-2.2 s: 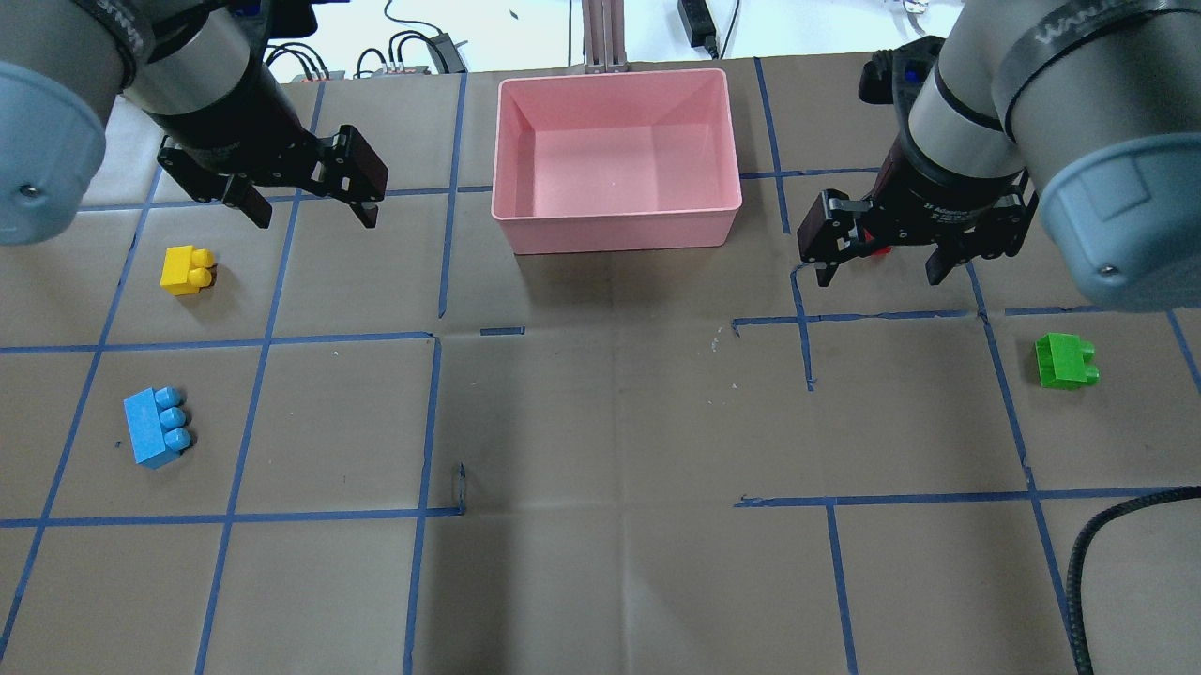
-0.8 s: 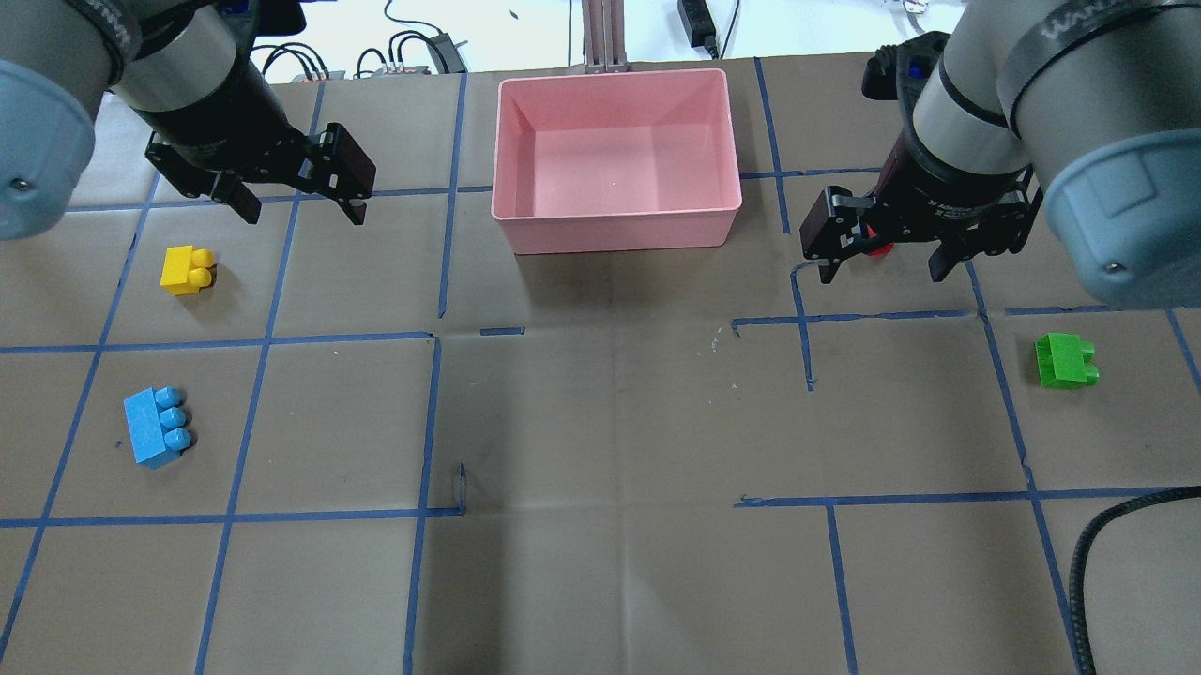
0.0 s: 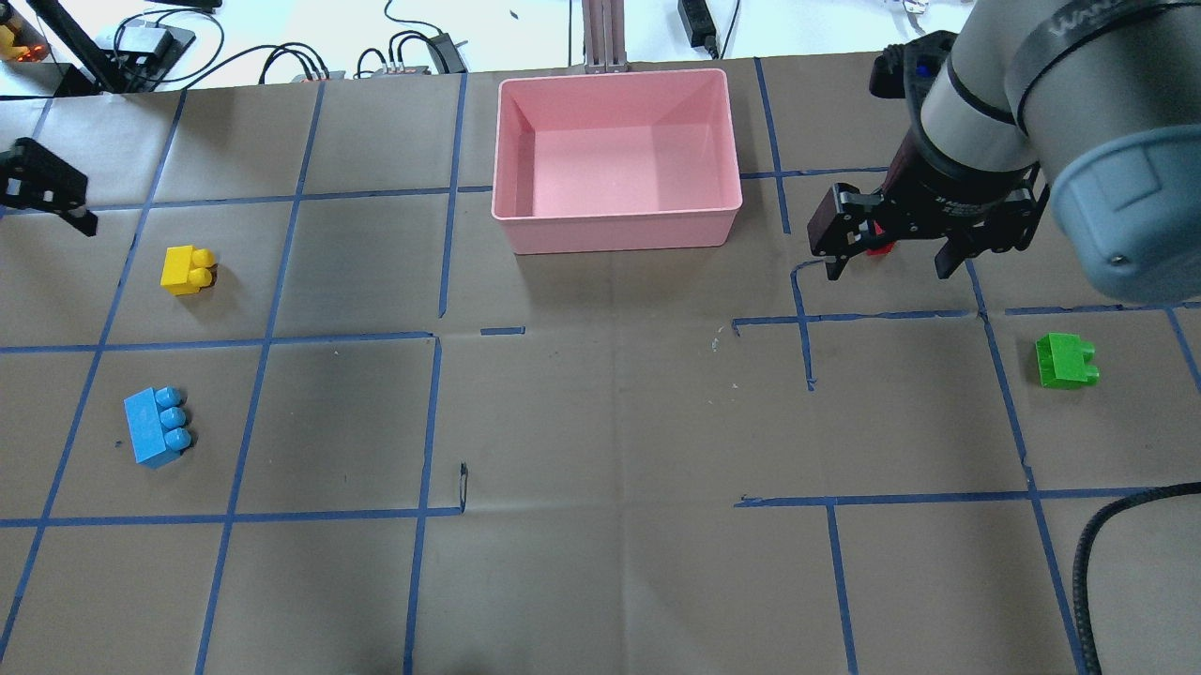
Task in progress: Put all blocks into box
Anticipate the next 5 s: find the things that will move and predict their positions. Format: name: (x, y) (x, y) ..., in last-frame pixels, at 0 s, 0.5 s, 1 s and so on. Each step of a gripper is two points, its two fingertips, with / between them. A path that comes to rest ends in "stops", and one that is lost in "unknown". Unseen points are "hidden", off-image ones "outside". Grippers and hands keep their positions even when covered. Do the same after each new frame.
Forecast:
blue block: (158, 426) (158, 426) (158, 426) (158, 426) (158, 426) (158, 426) (158, 426) (158, 426) (158, 427) (148, 422) (181, 326)
green block: (1066, 360) (1066, 360) (1066, 360) (1066, 360) (1066, 360) (1066, 360) (1066, 360) (1066, 360) (1066, 360) (1064, 362) (1074, 316)
robot's left gripper: outside/(48, 245) outside outside/(51, 350) (56, 433)/(117, 396) (91, 421)/(151, 389) (114, 410)/(171, 380) (128, 417)/(183, 387) (139, 427)/(193, 399) (145, 426)/(187, 404) (137, 418)/(178, 398) (78, 349)/(124, 331)
robot's right gripper: (857, 261)/(957, 259) (1001, 235)/(1097, 224) (1087, 247)/(1176, 239) (1140, 259)/outside (1112, 278)/(1189, 283) (1071, 320)/(1146, 326) (1052, 340)/(1124, 346) (1046, 342)/(1117, 349) (1035, 352)/(1104, 359) (1033, 364)/(1092, 369) (1045, 363)/(1090, 364)

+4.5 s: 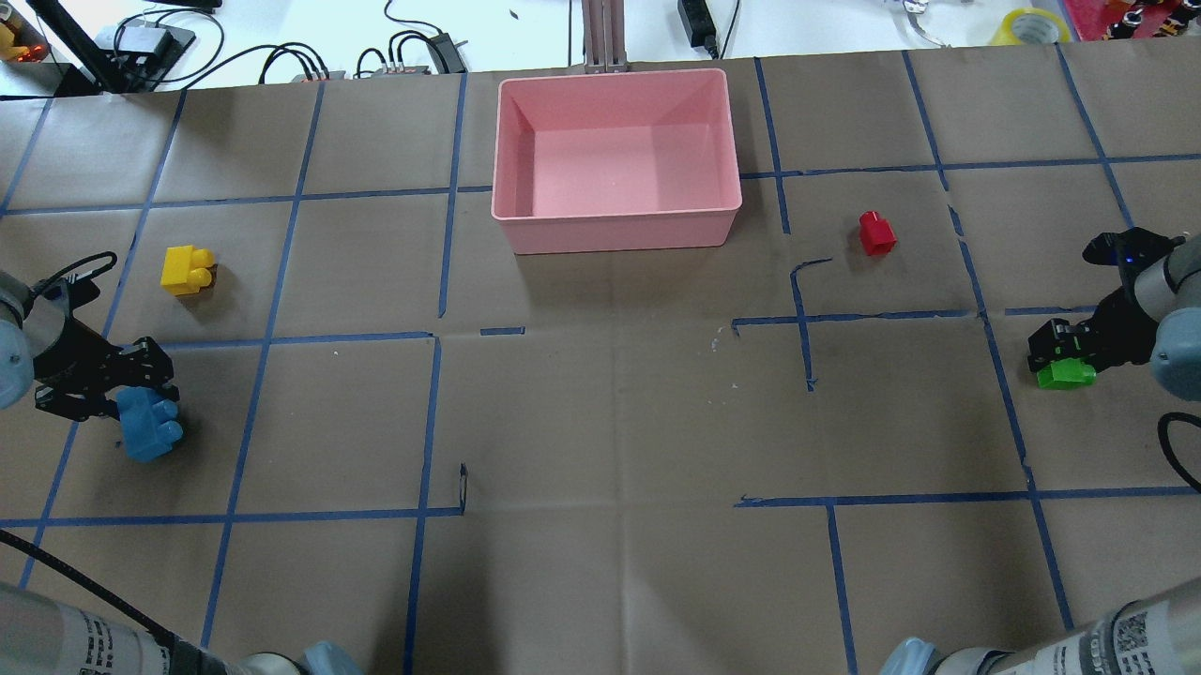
blue block: (148, 422) (181, 326) (214, 231) (248, 135) (442, 106) (538, 131) (557, 145) (576, 161) stops
green block: (1064, 362) (1074, 316) (1084, 271) (1094, 225) (1005, 136) (898, 93) (824, 67) (746, 67) (665, 81) (644, 114) (648, 157)
robot's left gripper: (137, 418)/(178, 398) (78, 349)/(124, 331) (61, 228)/(115, 215) (231, 130)/(281, 128) (432, 91)/(479, 83) (520, 128)/(562, 120) (523, 119)/(582, 101) (483, 78)/(550, 59) (326, 51)/(396, 39) (160, 97)/(227, 89) (88, 184)/(151, 176)
robot's right gripper: (1033, 364)/(1092, 369) (1045, 363)/(1090, 364) (1067, 349)/(1114, 349) (1068, 233)/(1120, 228) (983, 135)/(1034, 137) (879, 80)/(924, 95) (792, 48)/(835, 68) (704, 52)/(746, 77) (606, 77)/(646, 102) (579, 91)/(622, 115) (592, 94)/(655, 126)

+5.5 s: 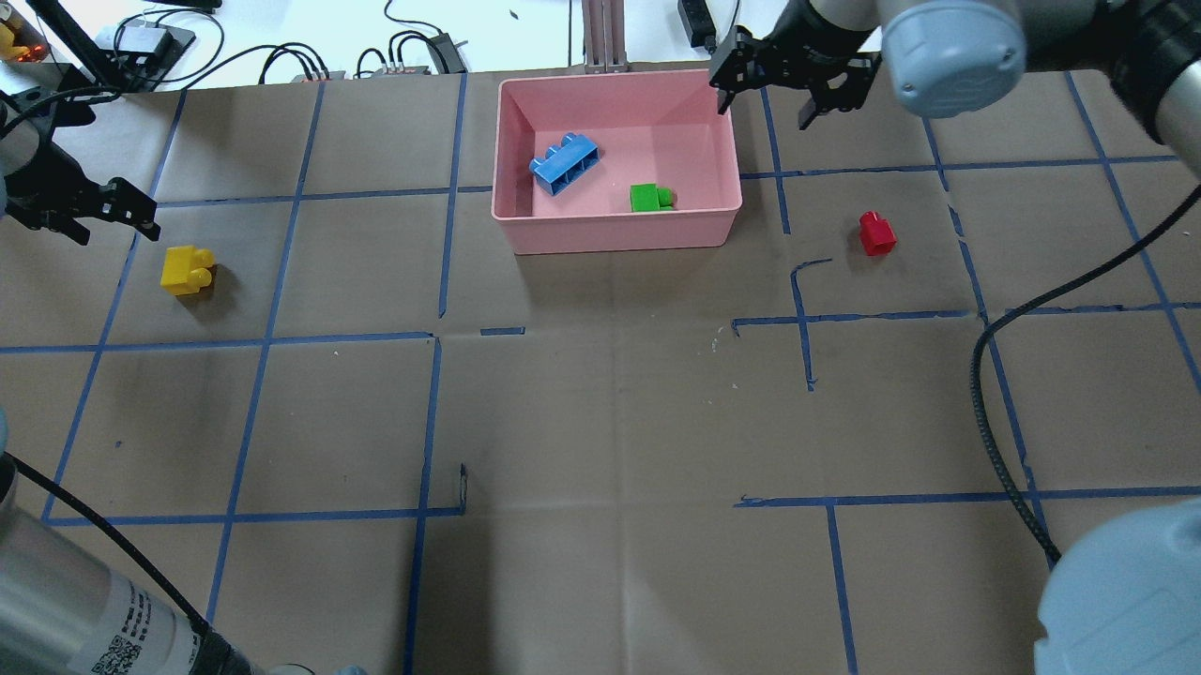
yellow block: (188, 270) (188, 270) (188, 270) (188, 270) (188, 270) (182, 270) (173, 202) (218, 133) (382, 99) (485, 129) (553, 181)
red block: (876, 232) (876, 232) (876, 232) (876, 232) (876, 232) (871, 232) (879, 203) (866, 173) (781, 156) (730, 132) (705, 103)
robot's left gripper: (89, 239)/(154, 234) (129, 262)/(190, 255) (153, 269)/(210, 261) (159, 273)/(213, 265) (174, 273)/(220, 265) (175, 271)/(210, 265) (146, 235)/(184, 229) (201, 134)/(243, 126) (370, 103)/(412, 86) (494, 116)/(531, 93) (526, 118)/(572, 81)
robot's right gripper: (723, 108)/(796, 123) (852, 161)/(930, 157) (849, 203)/(920, 199) (845, 223)/(909, 216) (839, 241)/(898, 233) (855, 246)/(883, 242) (863, 225)/(887, 221) (854, 183)/(880, 183) (750, 154)/(776, 161) (694, 143)/(719, 152) (681, 93)/(708, 103)

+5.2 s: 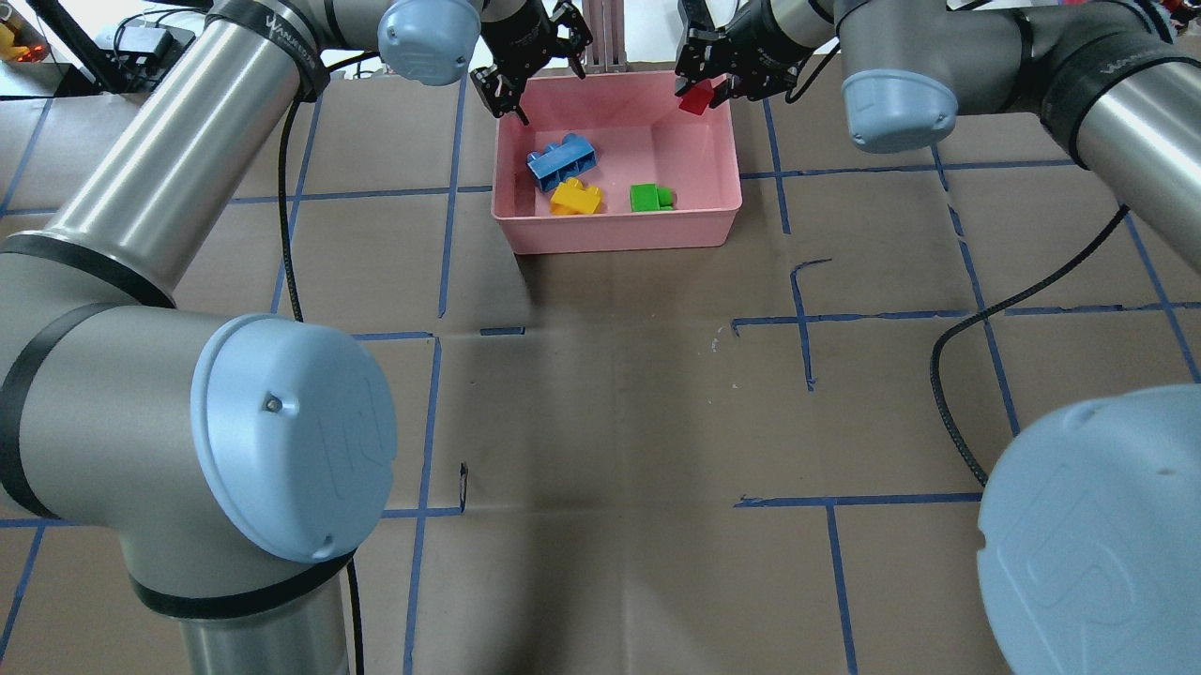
yellow block: (576, 199) (587, 205) (599, 212) stops
red block: (696, 94) (689, 123) (682, 152) (679, 161) stops
robot's left gripper: (524, 113)/(575, 70) (451, 92)/(506, 51) (319, 88)/(384, 62) (308, 90)/(387, 75) (355, 109)/(444, 109) (296, 173)/(387, 181) (265, 223)/(357, 227) (266, 224)/(358, 226) (266, 215)/(359, 216) (267, 201)/(360, 202) (271, 196)/(363, 196)
robot's right gripper: (679, 86)/(712, 98) (678, 78)/(741, 98) (746, 99)/(817, 109) (847, 172)/(935, 171) (889, 235)/(992, 232) (851, 255)/(959, 253) (807, 273)/(910, 269) (803, 279)/(904, 273) stops

